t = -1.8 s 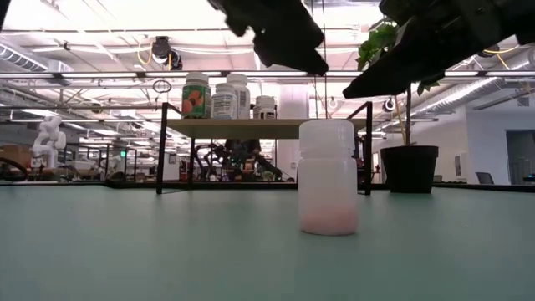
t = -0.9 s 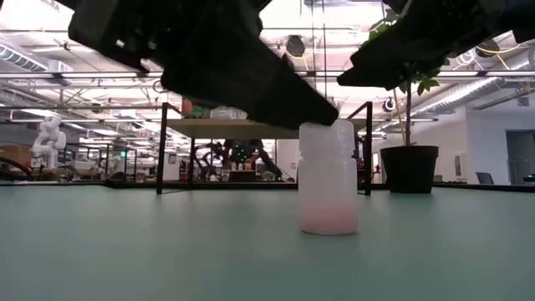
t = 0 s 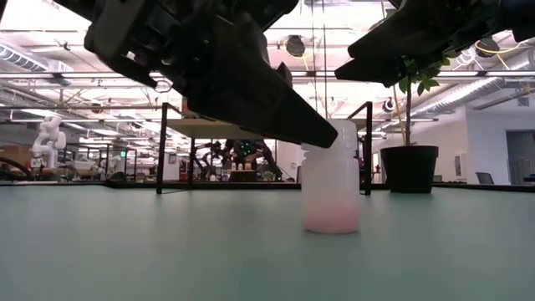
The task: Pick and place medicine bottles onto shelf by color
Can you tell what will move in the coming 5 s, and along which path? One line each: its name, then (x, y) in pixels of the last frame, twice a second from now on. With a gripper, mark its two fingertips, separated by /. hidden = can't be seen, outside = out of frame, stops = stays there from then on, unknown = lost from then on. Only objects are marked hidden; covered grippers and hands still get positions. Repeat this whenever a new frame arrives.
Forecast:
translucent white bottle with pink pills: (331, 176) (314, 87) (285, 89) (268, 103) stops
robot's left gripper: (333, 146)/(327, 142) (317, 74)/(321, 66) (285, 77)/(292, 75) (268, 92)/(276, 91) (266, 95)/(274, 94) (265, 91)/(278, 89) (299, 32)/(307, 21) (386, 22)/outside (397, 71)/(428, 40) (386, 85)/(416, 60) (384, 86)/(414, 63)
robot's right gripper: (351, 54)/(339, 75) (351, 60)/(351, 76) (358, 55)/(357, 71) (359, 60)/(358, 74) (358, 58)/(358, 73) (370, 53)/(362, 72) outside/(430, 37) outside outside outside outside

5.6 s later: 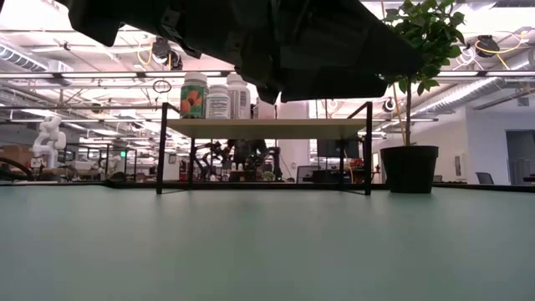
orange prescription bottle: hidden hidden hidden hidden hidden (500, 168) (508, 161) (509, 120) (475, 55) hidden hidden
robot's left gripper: (383, 87)/(414, 63) (382, 104)/(413, 84) (380, 110)/(410, 92) (381, 108)/(410, 93) (393, 77)/(417, 77) (436, 145)/(475, 151) (484, 148)/(520, 169) (487, 135)/(524, 142) (440, 50)/(473, 41) outside outside
robot's right gripper: outside outside outside outside outside/(532, 171) (520, 160)/(485, 191) (533, 150)/(493, 185) outside/(472, 131) outside/(448, 7) outside outside

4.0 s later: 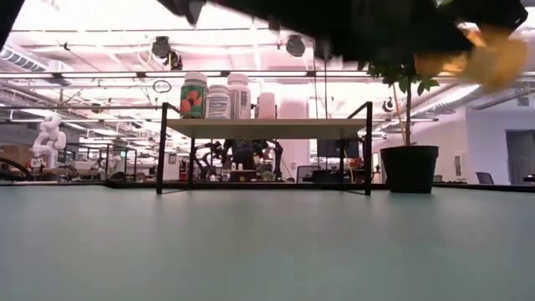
orange prescription bottle: (475, 55) hidden hidden hidden hidden hidden (312, 76) (305, 101) (306, 105) stops
robot's left gripper: (440, 50)/(473, 41) outside outside outside outside (272, 138)/(300, 140) (250, 182)/(272, 185) (249, 184)/(269, 189) (249, 184)/(269, 188) (249, 184)/(269, 188) (254, 132)/(273, 127)
robot's right gripper: outside/(448, 7) outside outside outside outside outside/(348, 11) (309, 82)/(317, 86) (304, 97)/(312, 101) (306, 100)/(314, 103) (304, 99)/(312, 103) (302, 51)/(309, 60)

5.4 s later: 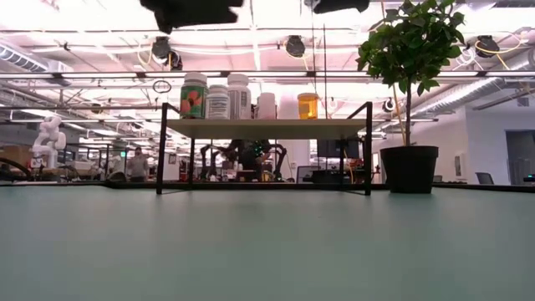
robot's left gripper: (239, 22)/(245, 7) (184, 38)/(183, 35) (169, 32)/(169, 32) (162, 70)/(162, 70) (148, 79)/(148, 79) (141, 91)/(140, 90) stops
robot's right gripper: outside/(314, 12) (352, 20)/(348, 27) outside outside (449, 18)/(449, 18) (455, 36)/(455, 36) (451, 47)/(451, 47) (441, 57)/(441, 57) stops

